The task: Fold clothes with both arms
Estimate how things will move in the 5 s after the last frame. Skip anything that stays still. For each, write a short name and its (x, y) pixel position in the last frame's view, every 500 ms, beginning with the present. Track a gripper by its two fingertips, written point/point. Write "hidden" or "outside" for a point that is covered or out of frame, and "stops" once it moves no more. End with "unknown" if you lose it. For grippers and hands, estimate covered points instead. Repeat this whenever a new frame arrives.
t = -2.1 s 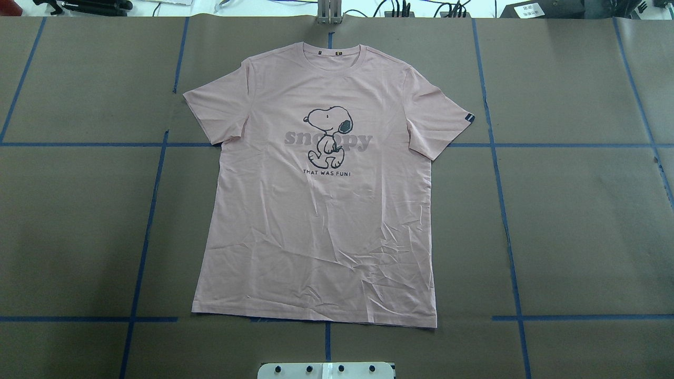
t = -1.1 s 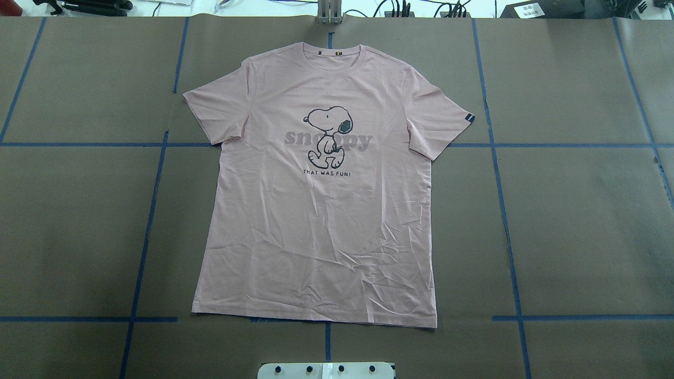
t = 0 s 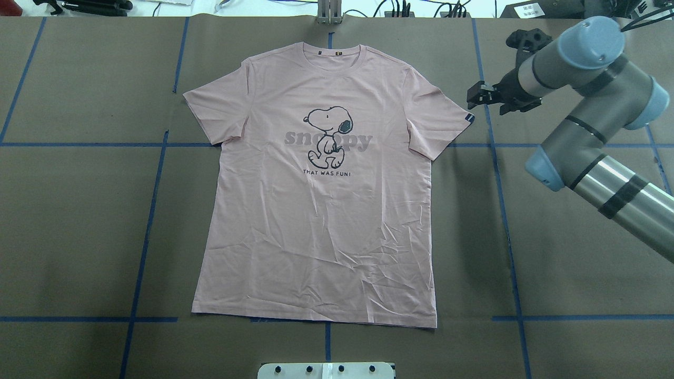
robot's left gripper: outside outside outside outside outside outside outside outside (110, 93)/(145, 95) (161, 89)/(189, 91) (175, 95)/(195, 96)
robot's right gripper: (461, 103)/(491, 110) (456, 106)/(480, 112) (454, 113)/(476, 117) (461, 115)/(466, 116) (444, 107)/(445, 107) (403, 108)/(404, 108) (384, 103)/(388, 104) (369, 98)/(395, 106) (392, 117)/(426, 129) (402, 124)/(436, 136) (405, 127)/(438, 139)

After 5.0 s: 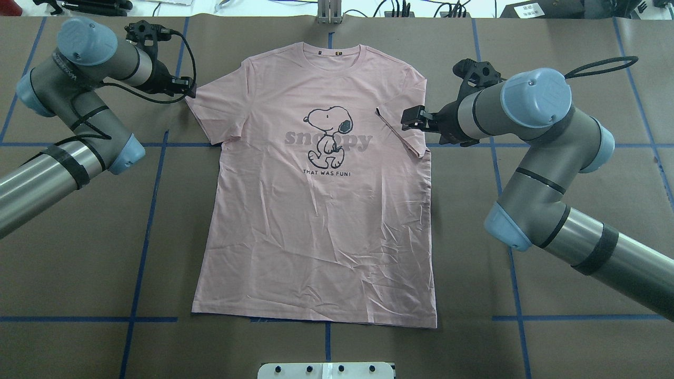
robot's left gripper: (174, 94)/(195, 96) (189, 98)/(190, 98) (225, 90)/(226, 90) (266, 101)/(266, 100) (275, 88)/(276, 88) (269, 115)/(292, 112) (262, 133)/(285, 128) (264, 141)/(288, 134) (262, 148)/(285, 140) stops
robot's right gripper: (404, 127)/(438, 139) (403, 127)/(437, 140) (401, 127)/(435, 140) (400, 128)/(434, 141) (400, 132)/(433, 144) (384, 152)/(417, 170) (380, 244)/(413, 268) (399, 288)/(430, 313) (412, 297)/(441, 322) (417, 304)/(444, 326) (423, 323)/(431, 329)

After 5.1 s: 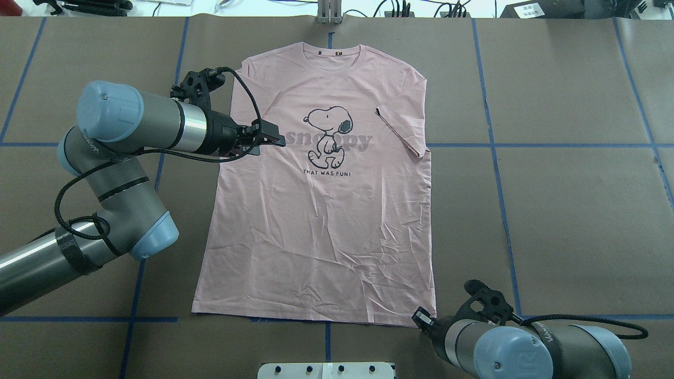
pink Snoopy T-shirt: (323, 189) (323, 189) (323, 189) (323, 190) (324, 193) (324, 193) (324, 193) (324, 194) (331, 208) (338, 222) (339, 205)
robot's left gripper: (261, 149)/(284, 141) (266, 171)/(288, 158) (217, 243)/(244, 231) (180, 285)/(210, 273) (180, 296)/(207, 287) (184, 308)/(207, 300) (188, 314)/(205, 309) (200, 314)/(201, 314) (214, 325)/(214, 324) (217, 342)/(218, 342) (226, 291)/(227, 291)
robot's right gripper: (425, 325)/(429, 328) (429, 318)/(430, 319) (427, 321)/(427, 322) (424, 331)/(424, 332) (422, 334)/(423, 335) (422, 336)/(422, 336) (422, 337)/(422, 337) (422, 337)/(422, 337) (436, 354)/(436, 355) (466, 349)/(466, 350) (448, 262)/(448, 262)

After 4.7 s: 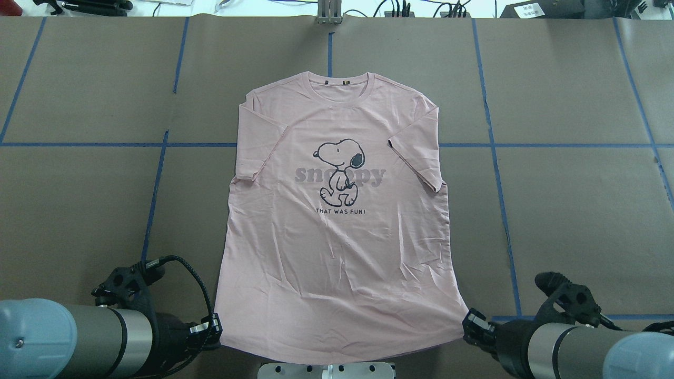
pink Snoopy T-shirt: (339, 223) (338, 195) (338, 170) (337, 154) (340, 149) (344, 140) stops
robot's left gripper: (217, 337)/(218, 336) (240, 250)/(241, 250) (231, 163)/(232, 163) (233, 115)/(234, 114) (244, 103)/(244, 103) (245, 98)/(245, 98) (243, 101)/(245, 100) (244, 103)/(250, 100) (247, 120)/(255, 115) (252, 124)/(259, 118) (252, 125)/(260, 120)
robot's right gripper: (467, 324)/(467, 324) (428, 223)/(428, 223) (435, 147)/(436, 147) (434, 104)/(434, 104) (433, 95)/(433, 95) (436, 84)/(436, 85) (426, 91)/(427, 91) (413, 92)/(436, 104) (431, 152)/(462, 171) (433, 176)/(459, 194) (438, 181)/(461, 197)

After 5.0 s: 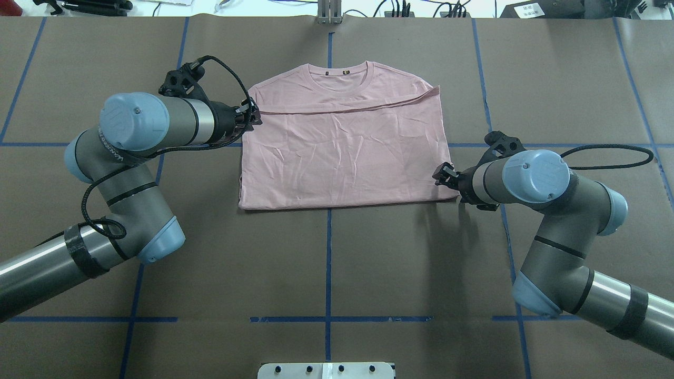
pink Snoopy T-shirt: (344, 140) (349, 152) (355, 163) (368, 196) (383, 236) (388, 246) (388, 246) (388, 246) (388, 246) (388, 243) (354, 222)
robot's left gripper: (252, 125)/(260, 119) (253, 127)/(260, 121) (254, 127)/(261, 121) (257, 126)/(264, 120) (270, 137)/(277, 130) (271, 195)/(282, 186) (256, 230)/(270, 219) (250, 235)/(267, 223) (251, 238)/(266, 227) (260, 223)/(260, 223) (243, 156)/(243, 156)
robot's right gripper: (438, 181)/(461, 197) (447, 189)/(453, 193) (451, 217)/(451, 217) (451, 325)/(452, 325) (444, 363)/(452, 366) (429, 293)/(461, 310) (421, 245)/(455, 265) (419, 236)/(452, 257) stops

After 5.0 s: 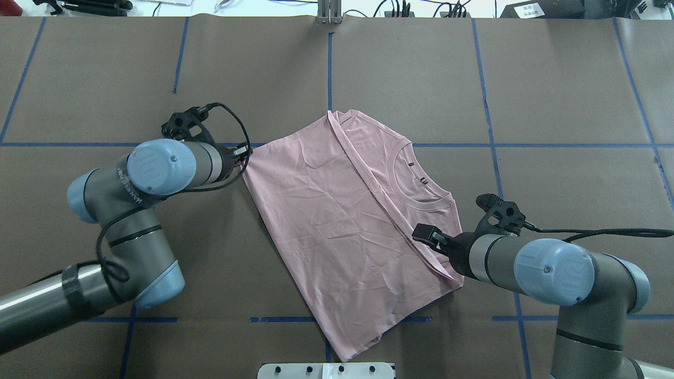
pink Snoopy T-shirt: (355, 223) (343, 202) (342, 191) stops
robot's left gripper: (242, 162)/(242, 162) (271, 100)/(271, 100) (286, 86)/(287, 85) (286, 83)/(294, 78) (276, 86)/(287, 78) (277, 86)/(287, 77) (278, 85)/(288, 76) (279, 85)/(289, 76) (281, 84)/(291, 74) (278, 110)/(289, 100) (258, 193)/(273, 181)
robot's right gripper: (416, 235)/(449, 256) (408, 236)/(441, 256) (396, 245)/(429, 264) (369, 256)/(403, 276) (365, 267)/(394, 289) (364, 268)/(388, 288) (365, 268)/(387, 287) (375, 273)/(384, 281) (379, 275)/(380, 276) (378, 277)/(379, 277) (380, 282)/(381, 282)

